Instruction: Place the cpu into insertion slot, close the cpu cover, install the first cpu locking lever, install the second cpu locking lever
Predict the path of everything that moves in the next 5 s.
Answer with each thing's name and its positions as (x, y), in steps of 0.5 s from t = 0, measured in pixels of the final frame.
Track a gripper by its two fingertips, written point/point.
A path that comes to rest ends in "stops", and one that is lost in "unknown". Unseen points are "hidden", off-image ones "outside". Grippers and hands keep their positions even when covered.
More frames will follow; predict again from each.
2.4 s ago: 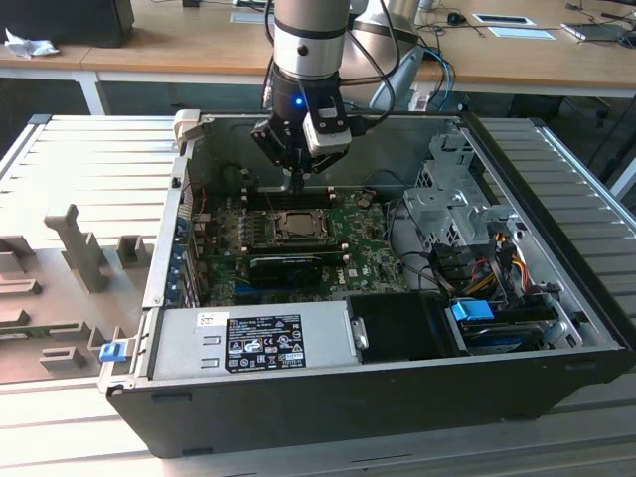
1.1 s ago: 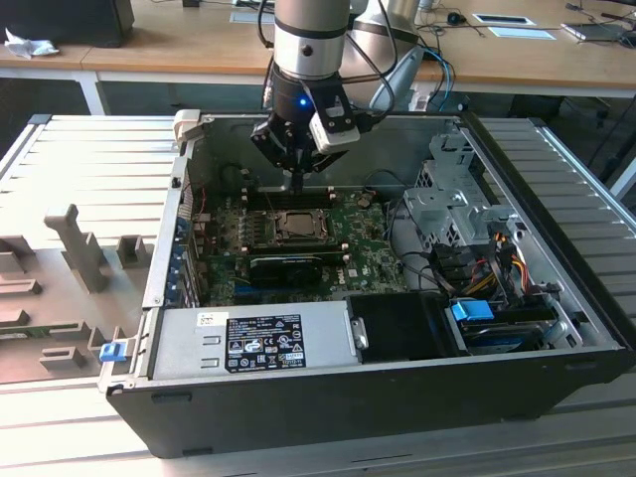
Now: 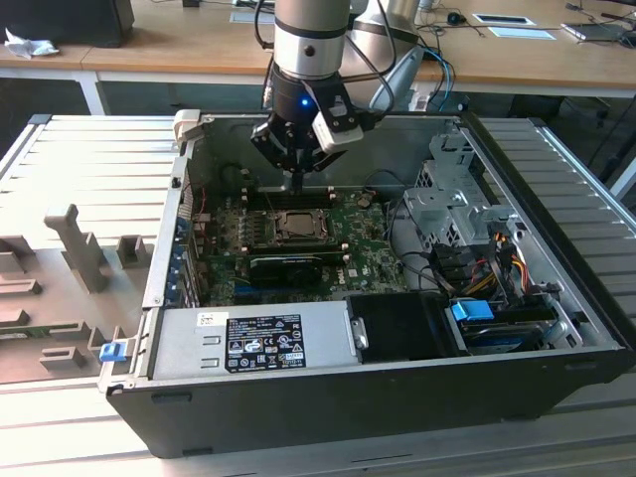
gripper: (298, 204)/(298, 204) (298, 204)/(298, 204) (298, 204)/(298, 204) (298, 205)/(298, 205) (296, 205)/(296, 205) (292, 205)/(292, 205) (289, 205)/(288, 205) stops

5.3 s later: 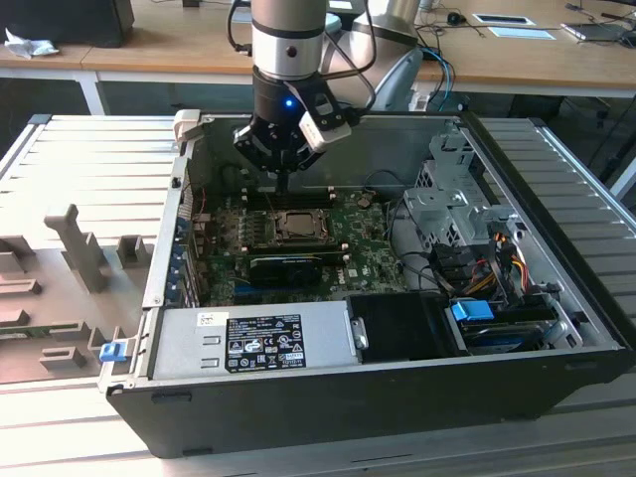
gripper: (283, 206)/(283, 206) (278, 206)/(278, 206) (273, 206)/(273, 207) (270, 207)/(269, 207) (268, 207)/(268, 207) (267, 207)/(267, 207) (267, 207)/(266, 207) stops

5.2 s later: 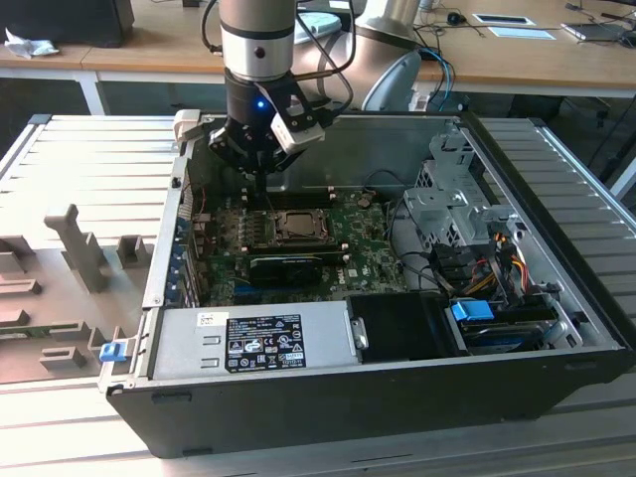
metal cpu locking lever: (269, 202) (269, 202) (269, 202) (269, 202) (269, 202) (269, 202) (269, 202) (271, 201) (275, 201) (285, 201) (295, 202)
gripper: (262, 208)/(262, 208) (260, 208)/(259, 208) (254, 210)/(253, 210) (253, 207)/(253, 207) (252, 202)/(252, 202) (252, 198)/(252, 198) (253, 198)/(253, 198) (258, 197)/(258, 197) (266, 197)/(265, 197) (278, 196)/(278, 196) (290, 197)/(290, 197)

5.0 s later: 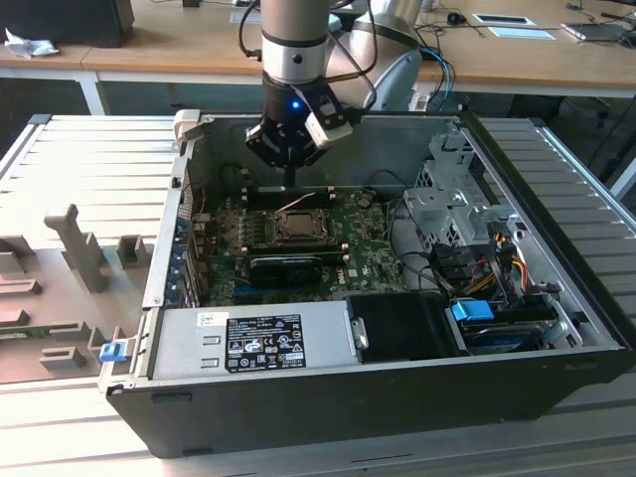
gripper: (290, 197)/(290, 197) (290, 197)/(290, 197) (290, 202)/(290, 202) (292, 204)/(292, 204) (293, 204)/(293, 204) (293, 204)/(293, 204) (294, 205)/(294, 205) (298, 206)/(298, 206) (303, 207)/(303, 207) (306, 210)/(305, 210) (308, 211)/(307, 211)

